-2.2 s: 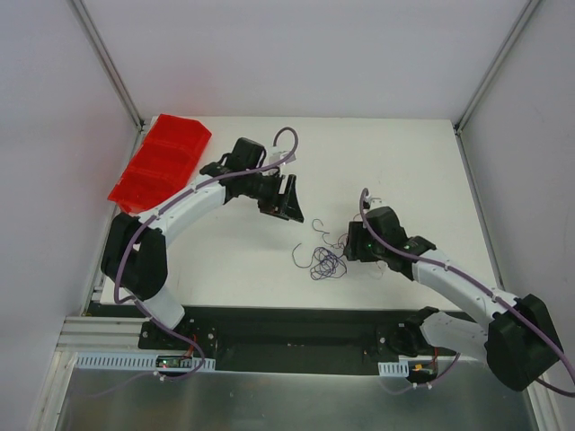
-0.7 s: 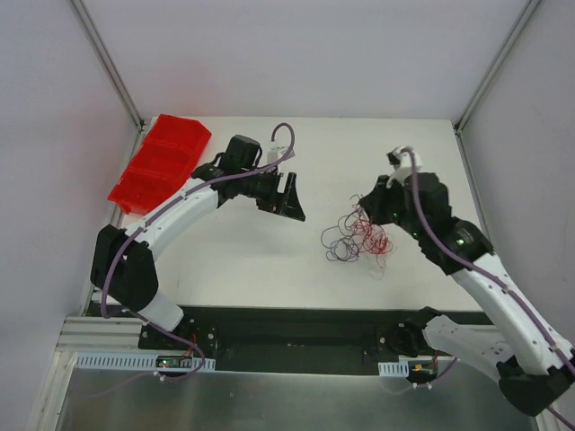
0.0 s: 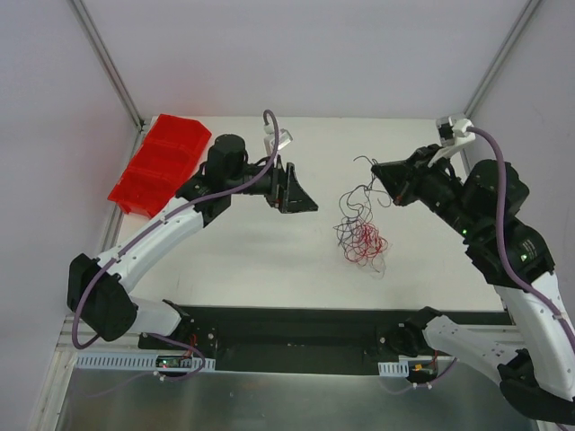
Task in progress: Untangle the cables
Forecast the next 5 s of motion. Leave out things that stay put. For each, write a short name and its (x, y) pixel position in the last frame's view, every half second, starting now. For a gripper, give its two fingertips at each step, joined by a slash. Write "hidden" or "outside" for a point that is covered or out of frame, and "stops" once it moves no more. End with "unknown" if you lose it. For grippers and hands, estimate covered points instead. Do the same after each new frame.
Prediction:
short dark purple cable: (356, 213) (350, 224) (346, 227) (344, 229) (337, 231) (313, 234) (296, 233) (290, 230) (287, 238) (283, 245) (282, 248)
long dark purple cable: (353, 217) (348, 228) (344, 230) (341, 231) (334, 232) (308, 235) (290, 232) (285, 230) (280, 239) (275, 247) (272, 252)
dark purple cable: (360, 197) (359, 206) (357, 208) (356, 209) (347, 214) (309, 230) (292, 228) (287, 227) (281, 236) (276, 246) (273, 251)
red cable bundle: (365, 242) (365, 242) (365, 242) (365, 242) (365, 242) (365, 241) (369, 242) (383, 242) stops
thin white cable: (369, 257) (369, 257) (369, 257) (369, 257) (369, 257) (368, 257) (369, 256) (382, 255) stops
robot's left gripper: (308, 196)/(319, 205) (336, 204)/(344, 207) (347, 215)/(352, 216) (336, 216)/(348, 217) (344, 222)/(353, 223) (300, 218)/(301, 219) (283, 209)/(285, 209) (283, 209)/(284, 210) (269, 234)/(270, 234) (265, 240)/(266, 241) (263, 241)/(265, 241)
robot's right gripper: (372, 165)/(372, 165) (370, 181)/(370, 181) (372, 182)/(372, 182) (371, 183)/(371, 183) (370, 181)/(370, 181) (356, 209)/(378, 205) (337, 236)/(357, 238) (372, 229)/(393, 236) (312, 229)/(330, 226) (302, 240)/(309, 238) (305, 238)/(316, 235)

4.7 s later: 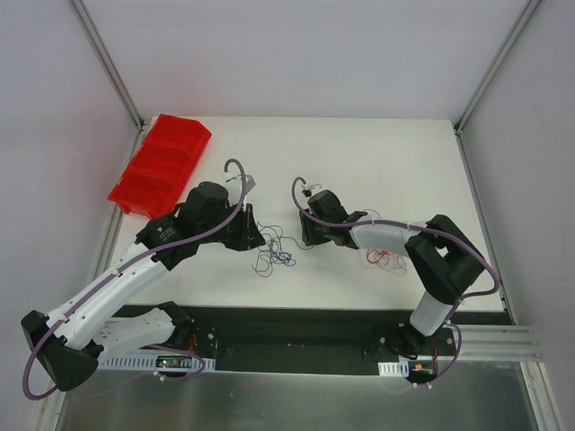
short dark purple cable: (281, 248) (282, 248) (282, 250) (319, 186) (326, 126) (298, 190) (297, 239) (305, 257) (311, 260) stops
long dark purple cable: (272, 251) (272, 252) (271, 254) (261, 257) (251, 260) stops
dark purple cable: (273, 251) (272, 251) (272, 253) (265, 254) (256, 252) stops
robot's left gripper: (264, 240)/(265, 241) (263, 241)/(265, 241) (263, 243)/(265, 243) (248, 244)/(249, 244) (230, 251)/(253, 249) (238, 208)/(260, 218) (256, 219)/(280, 224) (289, 240)/(310, 245) (297, 252)/(317, 263) (290, 255)/(317, 257) (286, 257)/(308, 257)
robot's right gripper: (303, 238)/(313, 235) (311, 233)/(325, 229) (300, 238)/(313, 234) (334, 192)/(334, 192) (363, 103)/(363, 103) (309, 164)/(309, 164) (305, 209)/(305, 209) (313, 234)/(314, 234) (333, 241)/(348, 239) (348, 233)/(365, 230) (348, 233)/(365, 231)

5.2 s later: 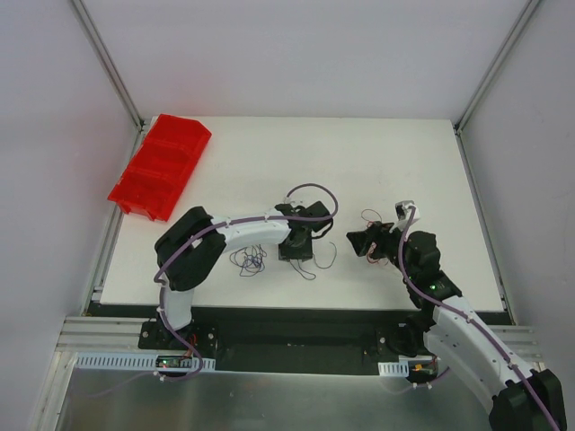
short dark purple cable: (311, 261) (305, 240) (249, 184) (199, 168) (177, 158) (172, 159) (169, 158) stops
robot's left gripper: (289, 259)/(301, 259) (294, 231)/(295, 231) (221, 175)/(222, 174) (190, 170)/(190, 169) (168, 160)/(168, 159) (159, 166)/(159, 165) (155, 156)/(156, 155) (158, 162)/(158, 161) (157, 166)/(157, 165) (150, 168)/(158, 154) (181, 161)/(200, 144)
robot's right gripper: (348, 233)/(365, 231) (348, 234)/(365, 232) (348, 234)/(365, 232) (349, 233)/(365, 231) (348, 233)/(365, 232) (347, 234)/(364, 233) (347, 234)/(363, 232) (347, 234)/(363, 232) (347, 234)/(363, 232) (346, 235)/(363, 234) (310, 232)/(329, 227)

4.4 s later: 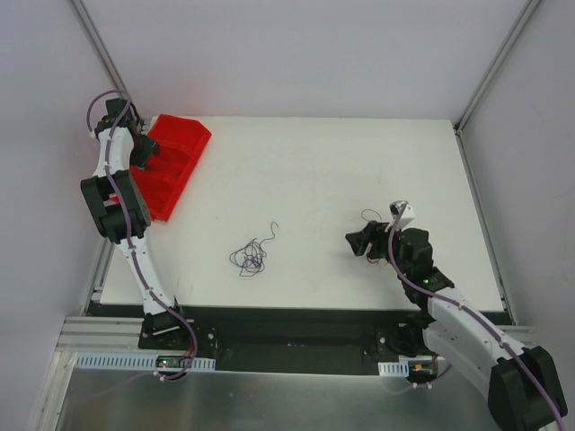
long dark purple cable: (249, 258) (249, 258) (249, 258) (249, 258) (249, 258) (249, 258) (253, 258) (261, 257) (262, 257) (261, 255) (234, 230)
dark purple cable: (254, 252) (254, 252) (254, 252) (254, 253) (254, 253) (254, 254) (258, 256) (264, 254) (266, 254) (267, 253) (293, 238)
robot's left gripper: (150, 167)/(158, 156) (170, 157)/(189, 137) (250, 233)/(269, 230) (255, 252)/(271, 251) (241, 242)/(265, 241) (253, 251)/(254, 250) (260, 245)/(261, 245) (264, 243)/(265, 243) (266, 244)/(267, 244) (265, 240)/(266, 240) (229, 212)/(230, 212)
robot's right gripper: (347, 235)/(363, 233) (318, 236)/(337, 231) (282, 237)/(294, 235) (280, 241)/(289, 240) (278, 243)/(287, 243) (268, 253)/(277, 252) (263, 252)/(269, 255) (267, 244)/(274, 249) (267, 246)/(272, 250) (269, 248)/(269, 248) (305, 236)/(305, 236)

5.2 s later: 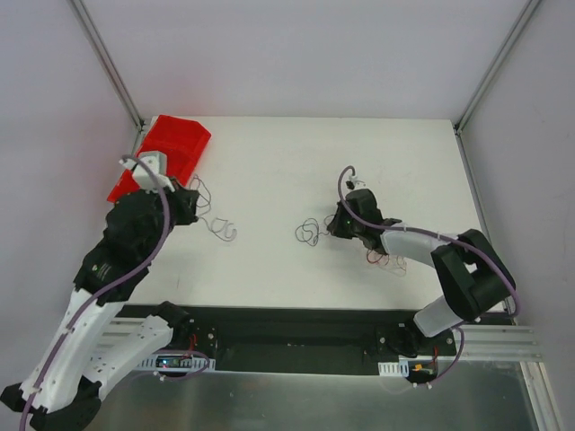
long dark purple cable: (211, 214) (190, 220) (216, 231) (243, 241) (254, 244) (254, 241) (214, 195) (182, 165) (173, 164) stops
dark purple cable: (312, 231) (324, 229) (324, 229) (324, 230) (323, 230) (323, 230) (322, 230) (322, 230) (322, 230) (322, 230) (308, 236)
robot's left gripper: (196, 191)/(198, 191) (206, 183)/(207, 183) (241, 242)/(244, 242) (247, 245)/(272, 247) (250, 242)/(275, 251) (264, 243)/(266, 244) (235, 207)/(236, 207) (181, 145)/(182, 145) (174, 152)/(176, 150) (161, 156)/(174, 143) (240, 216)/(257, 212)
robot's right gripper: (327, 228)/(327, 228) (334, 227)/(334, 227) (333, 227)/(333, 227) (331, 228)/(331, 228) (329, 229)/(329, 229) (329, 228)/(329, 228) (327, 229)/(327, 229) (326, 229)/(326, 229) (327, 229)/(327, 229) (326, 229)/(326, 229) (316, 231)/(316, 231)

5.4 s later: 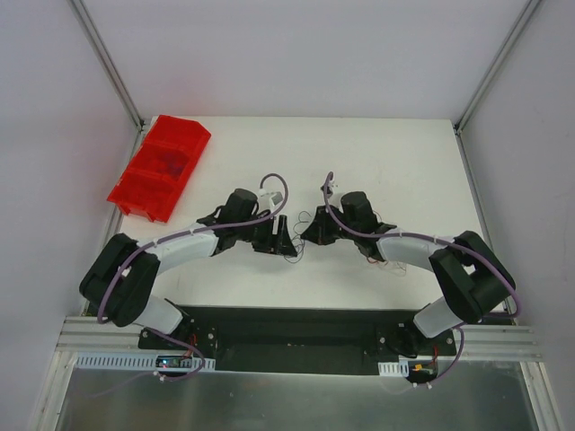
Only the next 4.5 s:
dark purple cable: (296, 242) (296, 245) (288, 243) (239, 199) (202, 178) (190, 174) (179, 170) (171, 167) hidden (171, 167)
red cable bundle: (385, 241) (385, 241) (385, 241) (385, 241) (385, 241) (385, 241) (385, 241) (385, 241) (374, 239) (365, 237)
robot's left gripper: (283, 250)/(296, 252) (292, 248)/(293, 248) (286, 233)/(287, 233) (234, 185)/(236, 184) (191, 160)/(192, 159) (162, 148)/(163, 147) (158, 157)/(162, 148) (182, 163)/(194, 149) (264, 189)/(279, 183) (264, 204)/(277, 199)
robot's right gripper: (301, 235)/(301, 235) (299, 236)/(302, 235) (314, 232)/(333, 228) (351, 191)/(375, 190) (362, 195)/(387, 195) (377, 193)/(402, 195) (379, 196)/(404, 199) (382, 206)/(404, 213) (360, 230)/(372, 236) (324, 208)/(338, 214)

